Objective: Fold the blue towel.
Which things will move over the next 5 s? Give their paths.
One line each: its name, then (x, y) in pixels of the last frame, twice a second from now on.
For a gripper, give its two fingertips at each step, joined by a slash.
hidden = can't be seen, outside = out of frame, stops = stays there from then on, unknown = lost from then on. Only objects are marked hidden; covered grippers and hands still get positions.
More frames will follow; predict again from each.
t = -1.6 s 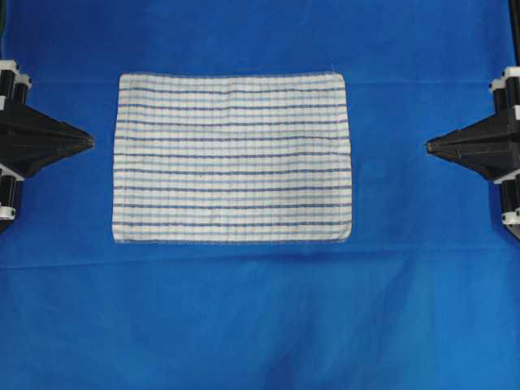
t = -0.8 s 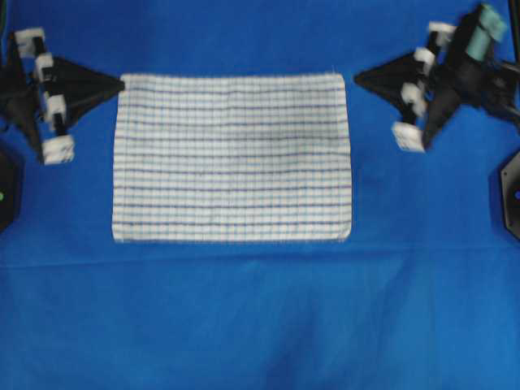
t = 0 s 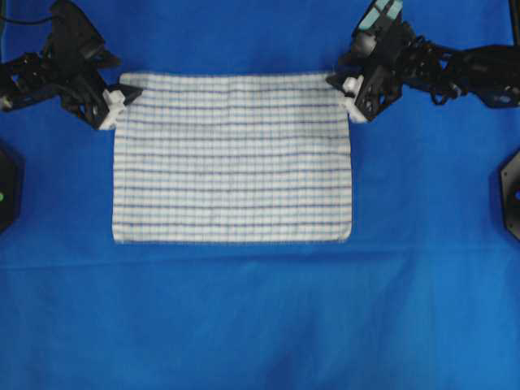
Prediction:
blue and white striped towel: (232, 158) (233, 155) (233, 153) (234, 147) (234, 142) (233, 155) (233, 173) (232, 184) stops
robot's left gripper: (122, 59)/(145, 92) (128, 60)/(144, 80) (138, 77)/(141, 80) (139, 61)/(142, 64) (132, 62)/(134, 66) (141, 102)/(143, 106) (124, 158)/(124, 162) (118, 183)/(118, 187) (118, 177)/(118, 201) (124, 147)/(126, 189) (123, 130)/(130, 169)
robot's right gripper: (324, 87)/(344, 54) (324, 81)/(338, 59) (326, 77)/(334, 64) (330, 54)/(339, 42) (330, 50)/(339, 37) (333, 92)/(339, 76) (338, 169)/(340, 152) (343, 189)/(344, 172) (341, 199)/(344, 169) (335, 173)/(346, 130) (336, 153)/(350, 113)

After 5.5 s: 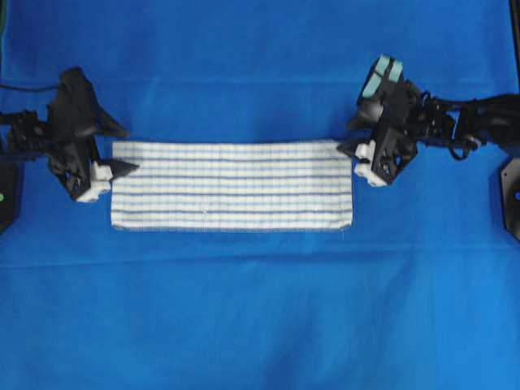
blue and white striped towel: (232, 185) (232, 186) (232, 186) (233, 175) (234, 135) (240, 141) (263, 120) (288, 119) (314, 129) (316, 134) (289, 141)
robot's left gripper: (129, 133)/(139, 169) (129, 145)/(135, 164) (131, 152)/(133, 157) (133, 137)/(135, 142) (122, 126)/(123, 131) (143, 165)/(143, 171) (212, 222)/(211, 227) (280, 242)/(280, 248) (343, 253)/(342, 259) (309, 248)/(308, 254) (278, 248)/(277, 254)
robot's right gripper: (336, 157)/(351, 120) (338, 153)/(346, 133) (337, 162)/(341, 148) (342, 138)/(347, 123) (352, 124)/(357, 108) (344, 84)/(351, 69) (307, 18)/(315, 3) outside (321, 3)/outside (289, 14)/outside (270, 14)/outside

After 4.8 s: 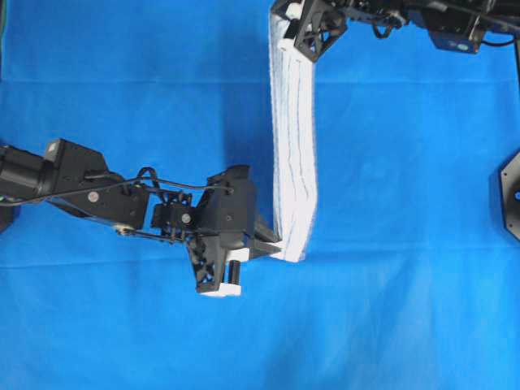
blue and white striped towel: (293, 140) (282, 142) (270, 145) (266, 146) (266, 146) (266, 146) (266, 146) (266, 146) (266, 146) (266, 143) (267, 131)
robot's left gripper: (279, 247)/(279, 253) (278, 243)/(276, 264) (254, 231)/(249, 269) (213, 165)/(210, 206) (179, 125)/(179, 167) (183, 122)/(184, 166) (210, 43)/(227, 93) (227, 11)/(251, 49) (233, 15)/(256, 50) (244, 33)/(247, 38) (247, 31)/(249, 34)
robot's right gripper: (271, 11)/outside (269, 13)/outside (269, 8)/outside (315, 51)/(331, 10) (340, 147)/(344, 102) (334, 154)/(337, 107) (313, 74)/(333, 26) (302, 52)/(326, 15) (300, 54)/(324, 19) (301, 48)/(310, 35) (302, 44)/(311, 31)

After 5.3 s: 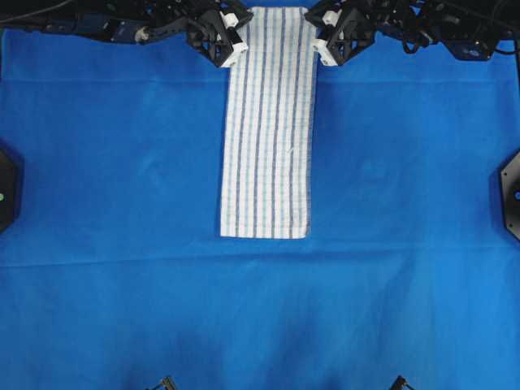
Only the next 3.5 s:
blue and white striped towel: (269, 124) (269, 124) (267, 157) (266, 166) (266, 175) stops
robot's left gripper: (251, 12)/(253, 15) (246, 16)/(248, 20) (237, 85)/(238, 90) (237, 174)/(237, 179) (238, 205)/(238, 210) (239, 206)/(238, 213) (231, 190)/(228, 226) (160, 163)/(154, 206)
robot's right gripper: (307, 20)/(317, 7) (305, 28)/(314, 14) (296, 106)/(301, 88) (298, 181)/(300, 162) (300, 211)/(301, 192) (295, 216)/(296, 197) (299, 233)/(300, 188) (361, 213)/(357, 160)

